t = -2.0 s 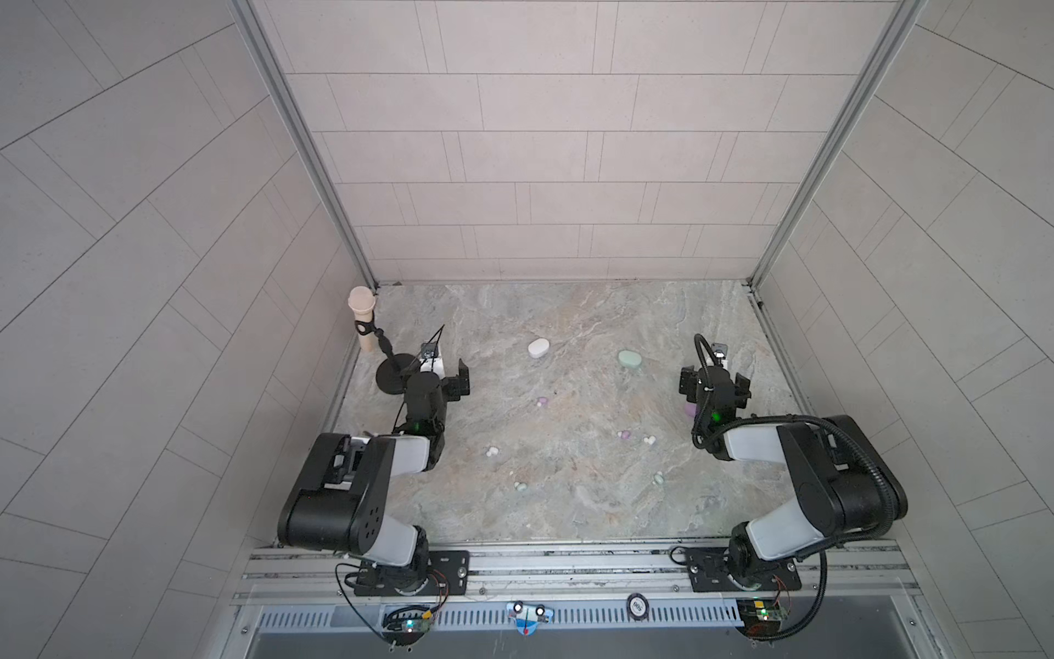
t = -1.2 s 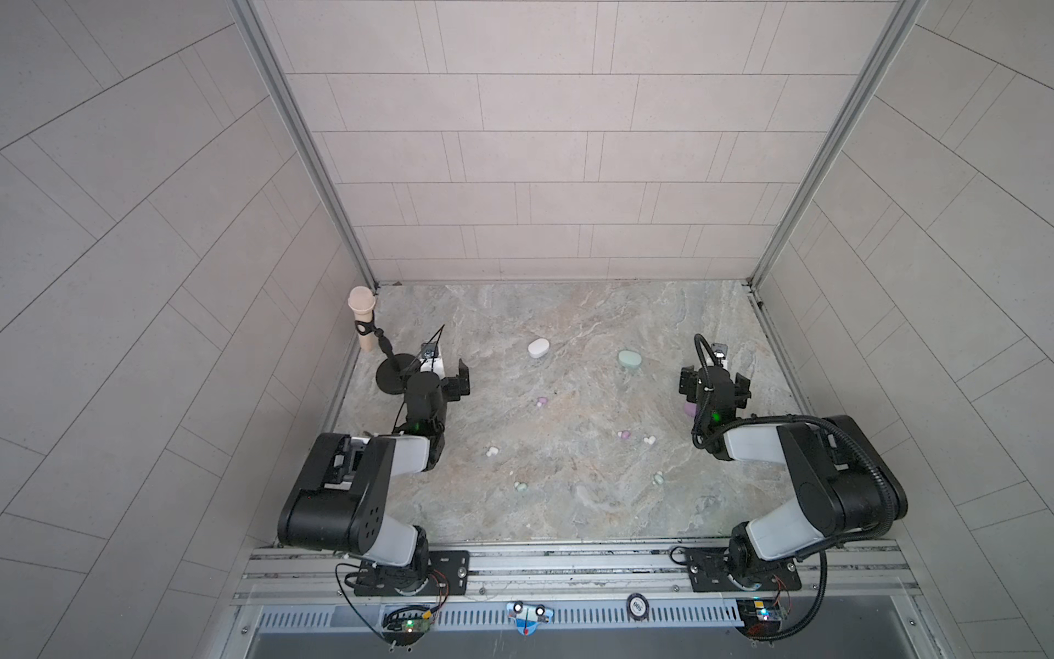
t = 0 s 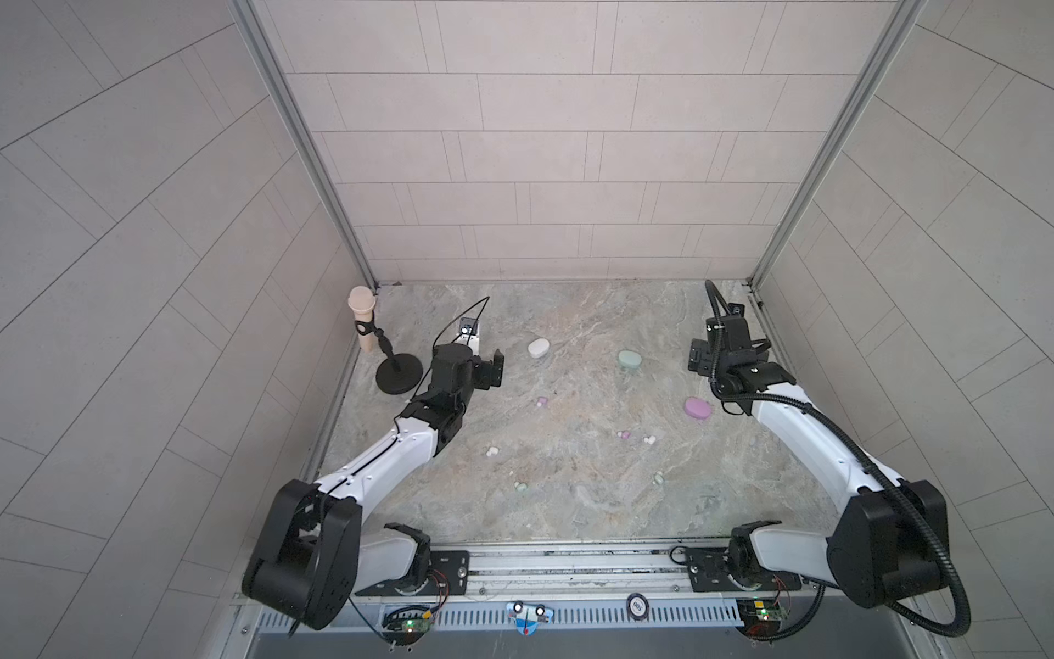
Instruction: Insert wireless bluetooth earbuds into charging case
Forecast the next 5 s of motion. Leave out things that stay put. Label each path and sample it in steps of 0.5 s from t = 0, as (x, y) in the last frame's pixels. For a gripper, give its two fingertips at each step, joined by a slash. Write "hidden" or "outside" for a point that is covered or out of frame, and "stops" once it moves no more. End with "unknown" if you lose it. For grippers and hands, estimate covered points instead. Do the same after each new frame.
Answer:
purple charging case: (698, 409) (698, 409) (698, 409) (698, 409) (698, 409) (698, 409) (698, 409) (698, 409) (701, 407) (675, 399) (648, 397)
left gripper: (499, 349)/(463, 346) (503, 355)/(468, 348) (507, 360)/(474, 350) (509, 362)/(476, 351) (509, 362)/(476, 351) (509, 362)/(476, 351) (509, 362)/(476, 351) (509, 362)/(476, 351) (530, 376)/(498, 360) (572, 401)/(546, 377) (596, 411)/(573, 383)
right gripper: (693, 351)/(746, 358) (689, 373)/(738, 384) (684, 395)/(731, 411) (682, 403)/(724, 421) (682, 402)/(716, 418) (685, 402)/(713, 417) (685, 402)/(713, 417) (685, 402)/(713, 417) (688, 402)/(716, 415) (661, 395)/(690, 405) (633, 393)/(661, 400)

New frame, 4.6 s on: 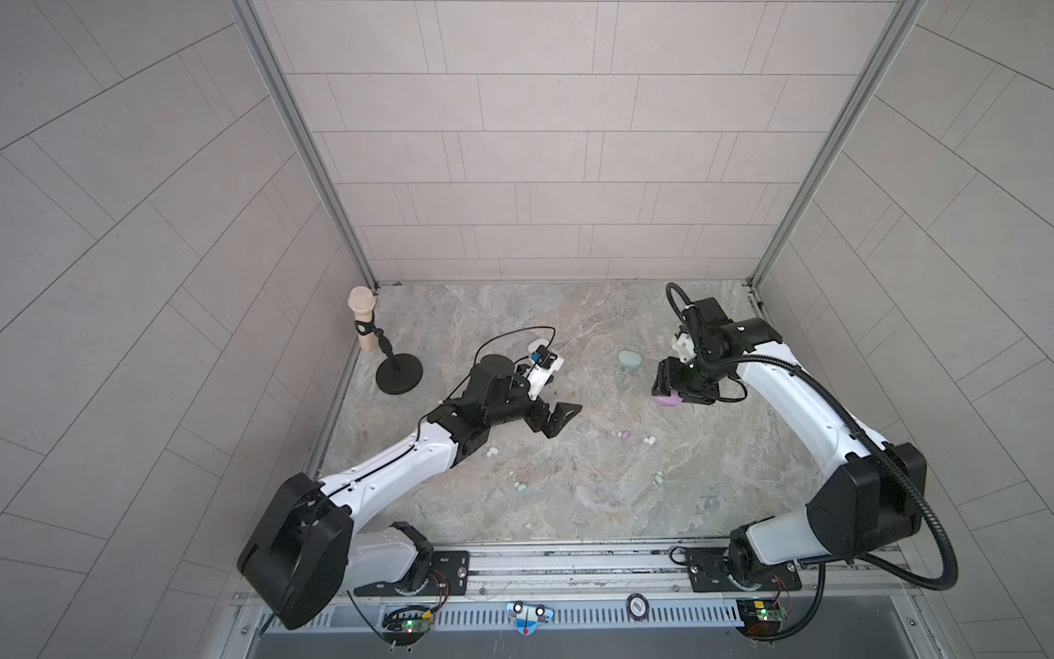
purple charging case: (669, 397) (642, 397) (616, 397) (608, 399) (607, 399) (606, 399) (606, 399) (605, 400) (621, 429) (648, 476) (641, 495)
purple earbud: (624, 435) (624, 435) (624, 435) (624, 435) (624, 435) (624, 435) (624, 435) (624, 435) (621, 414) (617, 378) (615, 371)
left gripper: (581, 407)/(557, 381) (599, 412)/(577, 384) (617, 418)/(597, 387) (619, 414)/(601, 386) (617, 411)/(602, 389) (615, 409)/(602, 392) (614, 409)/(603, 394) (613, 413)/(601, 396) (607, 420)/(593, 401) (597, 428)/(583, 407) (591, 425)/(572, 401)
right gripper: (654, 394)/(683, 402) (628, 392)/(655, 400) (601, 391)/(626, 397) (593, 390)/(618, 399) (593, 390)/(618, 399) (593, 390)/(618, 399) (592, 386)/(619, 399) (599, 381)/(635, 395) (615, 395)/(647, 410) (632, 420)/(651, 439) (646, 469)/(657, 482)

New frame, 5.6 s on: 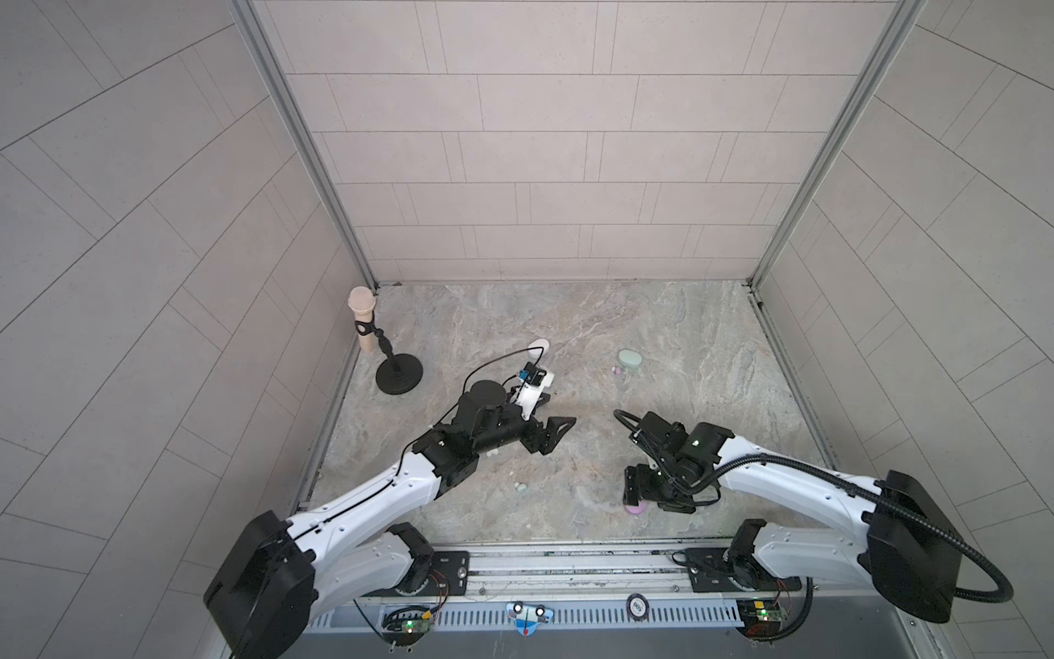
purple charging case: (636, 501) (611, 491) (613, 491) hidden (608, 479) hidden hidden hidden hidden hidden hidden
left gripper: (576, 418)/(550, 395) (567, 418)/(537, 397) (558, 419)/(525, 400) (553, 422)/(517, 404) (551, 423)/(515, 404) (546, 425)/(510, 407) (542, 428)/(506, 410) (540, 428)/(505, 410) (540, 427)/(506, 409) (550, 430)/(517, 409) (599, 453)/(578, 423)
right gripper: (626, 501)/(657, 507) (586, 484)/(627, 486) (602, 499)/(628, 489) (617, 504)/(617, 482) (617, 493)/(599, 467) (611, 496)/(588, 474) (609, 499)/(584, 479) (609, 497)/(583, 477) (612, 487)/(588, 467) (626, 453)/(611, 427) (634, 432)/(619, 417)

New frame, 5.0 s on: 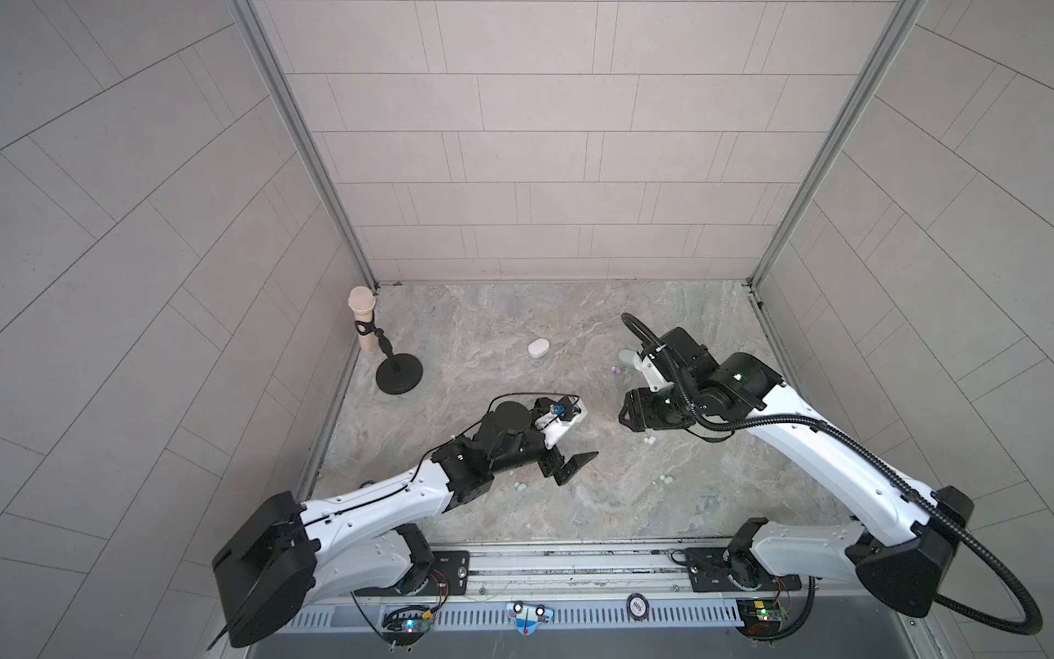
left gripper: (599, 453)/(578, 423) (608, 448)/(588, 420) (617, 443)/(598, 417) (622, 440)/(604, 416) (622, 440)/(604, 417) (622, 440)/(604, 417) (622, 442)/(604, 417) (621, 438)/(606, 422) (619, 441)/(605, 424) (614, 448)/(601, 430) (606, 448)/(595, 428)
right gripper: (634, 432)/(619, 417) (628, 431)/(612, 417) (621, 430)/(604, 417) (618, 430)/(599, 417) (618, 430)/(599, 417) (618, 430)/(600, 417) (621, 430)/(601, 418) (622, 432)/(601, 418) (626, 432)/(603, 415) (634, 432)/(606, 412) (662, 456)/(624, 427)

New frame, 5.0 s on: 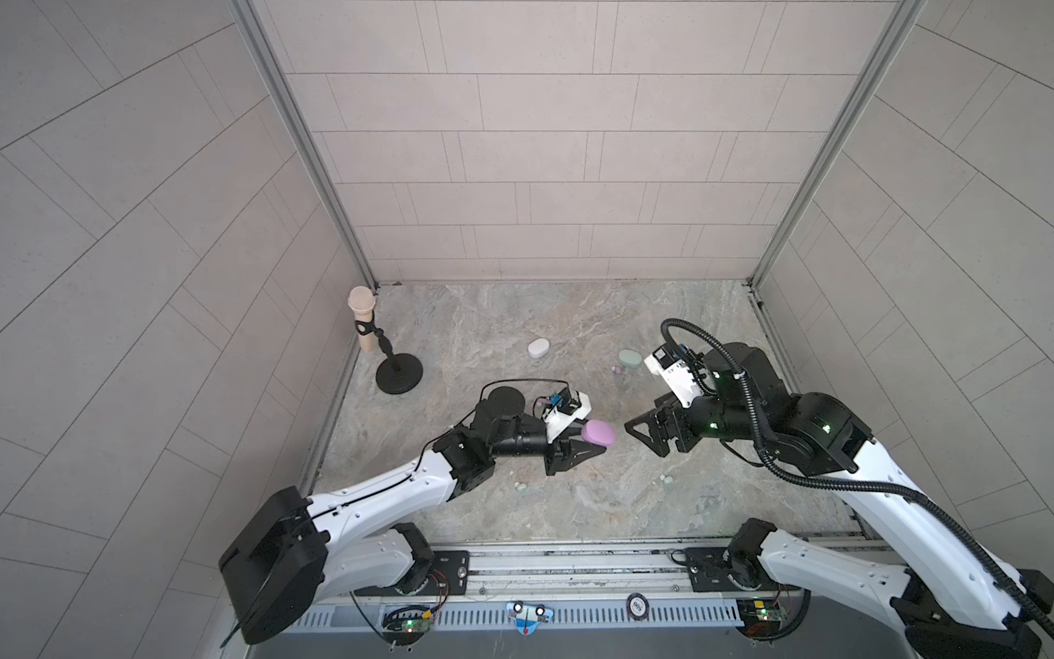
purple charging case: (598, 433) (601, 437) (599, 435) (599, 435) (600, 434) (591, 420) (570, 394) (568, 386) stops
left gripper: (606, 448)/(595, 428) (608, 453)/(596, 430) (607, 451)/(595, 429) (607, 452)/(595, 430) (608, 456)/(596, 434) (600, 442)/(587, 423) (583, 414)/(567, 397) (580, 406)/(563, 389) stops
right gripper: (662, 456)/(624, 427) (649, 474)/(609, 450) (642, 472)/(607, 446) (638, 465)/(605, 438) (642, 450)/(609, 420) (646, 436)/(615, 404) (625, 403)/(613, 387) (603, 385)/(598, 370) (596, 380)/(591, 363) (590, 378)/(584, 361) (584, 375)/(577, 360)

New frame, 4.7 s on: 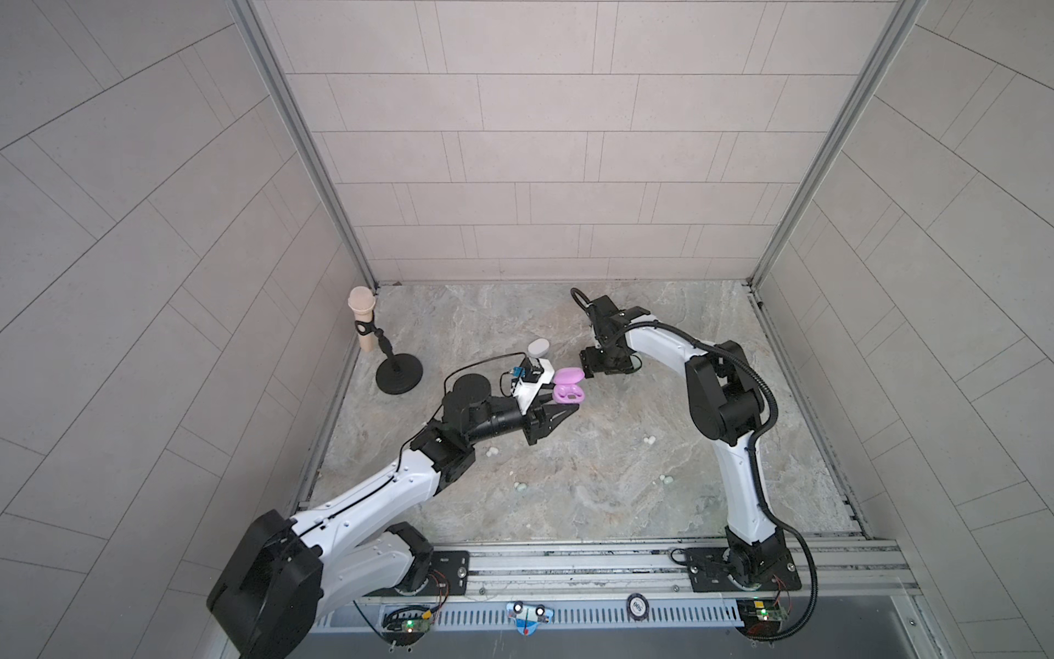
right gripper: (588, 377)/(581, 361) (581, 374)/(574, 359) (575, 371)/(567, 358) (573, 369)/(565, 356) (567, 367)/(558, 354) (569, 369)/(560, 357) (570, 371)/(562, 359) (565, 368)/(559, 358) (563, 367)/(558, 359) (577, 380)/(572, 373) (605, 380)/(600, 373)

